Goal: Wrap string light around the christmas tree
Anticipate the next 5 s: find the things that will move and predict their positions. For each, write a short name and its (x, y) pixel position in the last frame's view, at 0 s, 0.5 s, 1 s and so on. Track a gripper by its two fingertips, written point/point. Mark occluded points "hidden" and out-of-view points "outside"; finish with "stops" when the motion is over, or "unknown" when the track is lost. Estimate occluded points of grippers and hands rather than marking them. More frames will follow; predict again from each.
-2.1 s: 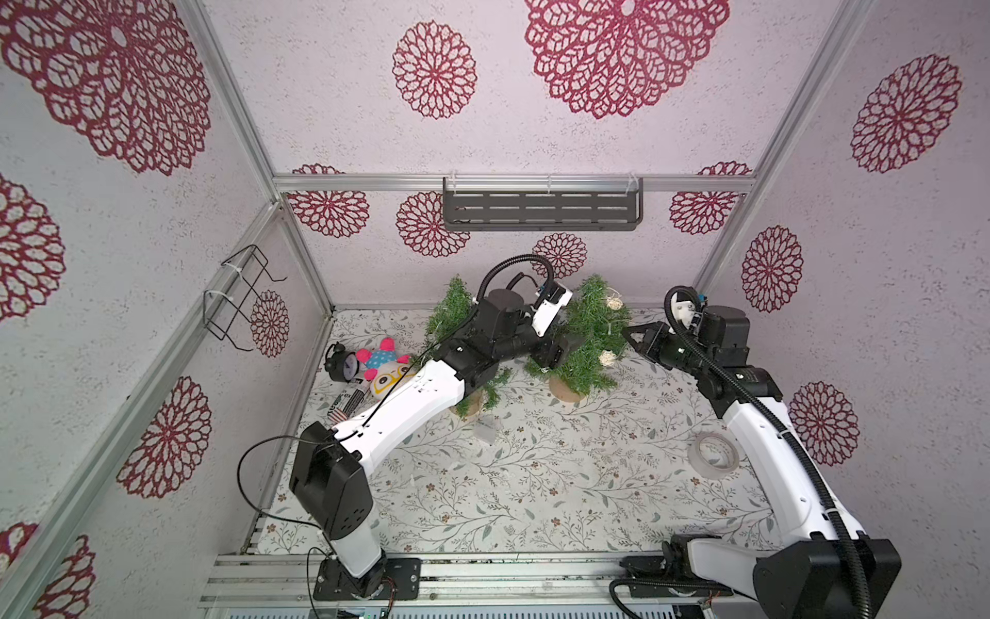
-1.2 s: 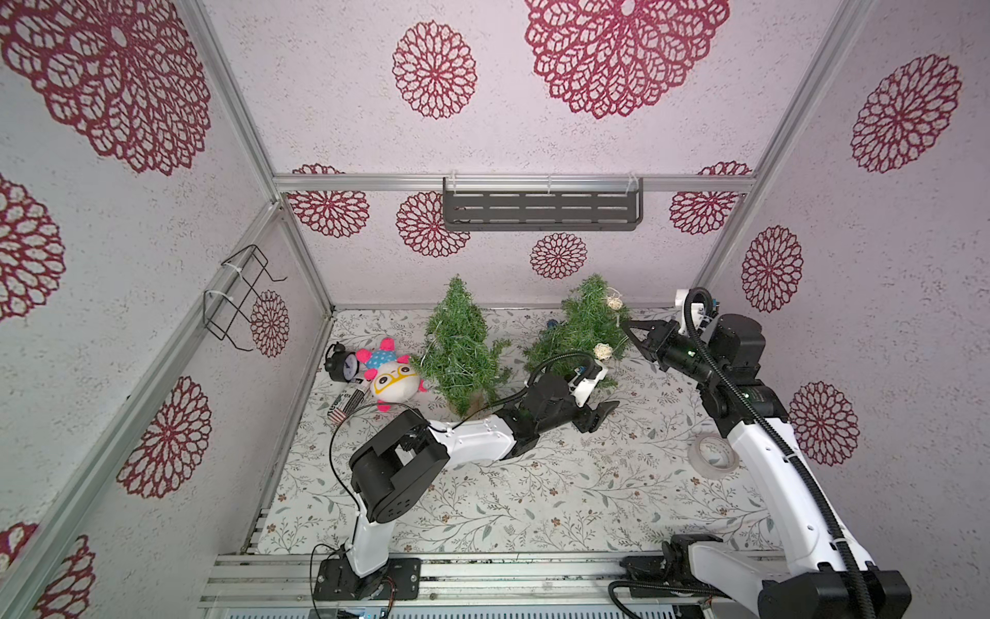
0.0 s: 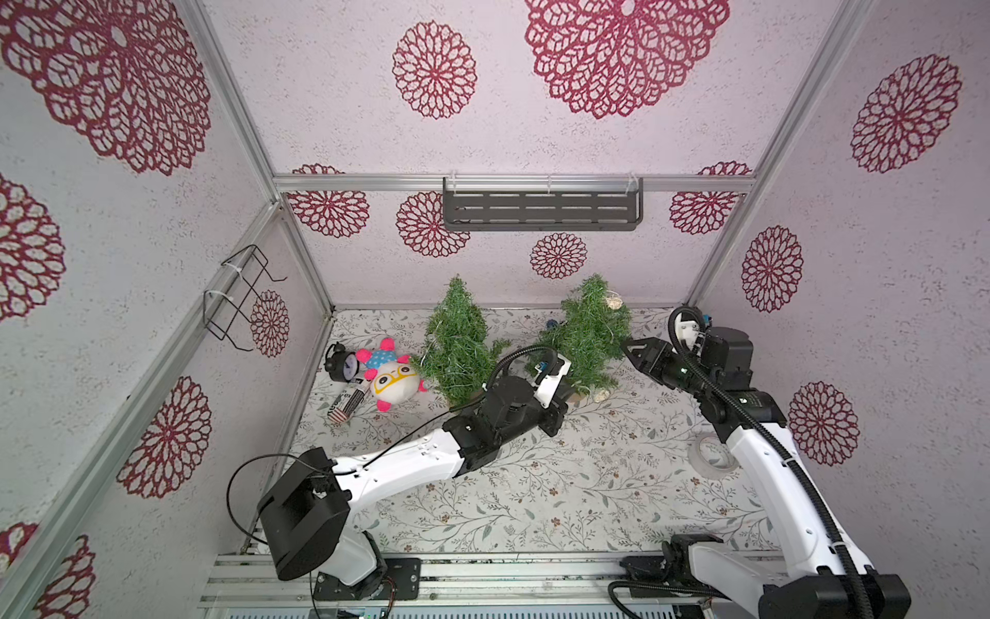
string light with balls: (583, 347) (576, 344) (571, 337) (572, 333) (572, 331) (572, 331) (572, 330) (572, 331) (571, 332) (568, 334) (563, 335)
robot's left gripper: (571, 390)/(572, 391) (551, 379)/(553, 380) (525, 306)/(526, 306) (539, 285)/(540, 285) (555, 267)/(556, 268) (575, 268)/(576, 269) (581, 256)/(582, 257) (583, 261)/(584, 262) (579, 276)/(580, 277) stops
robot's right gripper: (623, 345)/(632, 351) (610, 335)/(631, 336) (612, 294)/(636, 292) (630, 260)/(644, 260) (606, 271)/(611, 270) (588, 268)/(592, 265) (574, 281)/(582, 269) (572, 276)/(578, 269) (582, 271)/(583, 270) (588, 264)/(591, 263) (591, 262)/(591, 262)

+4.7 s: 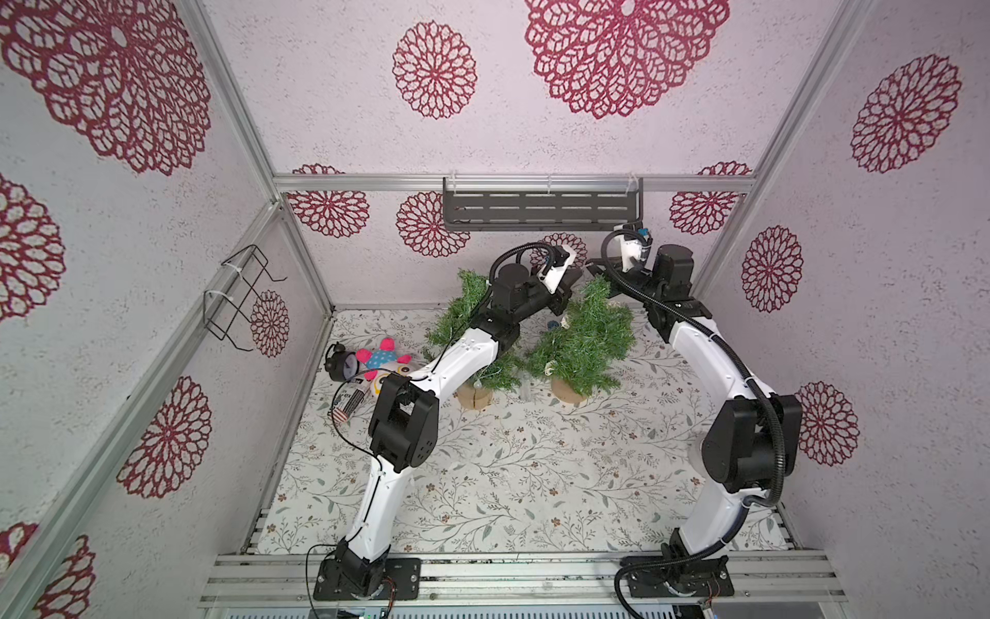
robot's left gripper: (581, 271)/(581, 272) (572, 273)/(578, 279) (564, 269)/(573, 277) (560, 272)/(571, 282) (564, 296)/(575, 307) (555, 339)/(568, 350) (522, 385)/(537, 395) (433, 398)/(457, 404) (335, 412)/(365, 403) (339, 407)/(368, 398) (334, 390)/(369, 378)
robot's right gripper: (589, 261)/(591, 261) (603, 261)/(604, 261) (624, 263)/(625, 263) (658, 263)/(658, 263) (621, 338)/(621, 338) (610, 394)/(611, 394) (608, 396)/(629, 398) (653, 386)/(679, 395) (668, 405)/(696, 416) (657, 399)/(684, 405) (651, 392)/(682, 398)

